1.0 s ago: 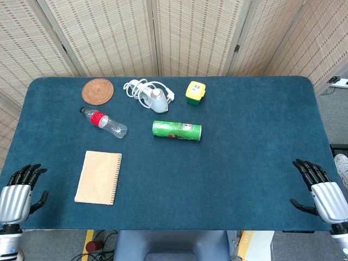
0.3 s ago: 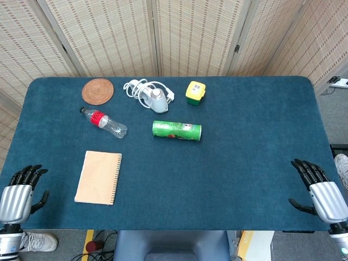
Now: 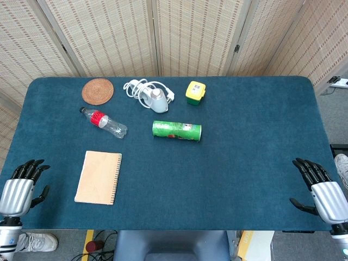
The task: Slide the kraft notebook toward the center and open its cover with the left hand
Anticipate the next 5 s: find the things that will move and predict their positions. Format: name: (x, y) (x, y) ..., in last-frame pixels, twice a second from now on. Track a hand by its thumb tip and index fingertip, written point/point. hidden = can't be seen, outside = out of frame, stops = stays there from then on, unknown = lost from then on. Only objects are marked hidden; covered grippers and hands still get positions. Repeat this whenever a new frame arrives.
kraft spiral notebook: (98, 177) (98, 177) (98, 177) (98, 177) (100, 177) (107, 177) (116, 174) (123, 170) (129, 169) (127, 175) (123, 184)
left robot hand: (48, 186)/(49, 166) (66, 176)/(71, 161) (70, 179)/(79, 155) (71, 181)/(82, 158) (76, 183)/(88, 160) (86, 186)/(101, 163) (96, 184)/(107, 164) (103, 180)/(114, 164) (114, 175)/(121, 168) (120, 172)/(125, 173) (130, 178)/(134, 180)
right robot hand: (290, 198)/(293, 161) (294, 200)/(298, 162) (295, 201)/(299, 163) (293, 202)/(297, 163) (293, 203)/(296, 164) (292, 203)/(297, 164) (292, 202)/(297, 164) (293, 203)/(298, 164) (295, 203)/(300, 164) (296, 204)/(303, 164) (298, 205)/(305, 166)

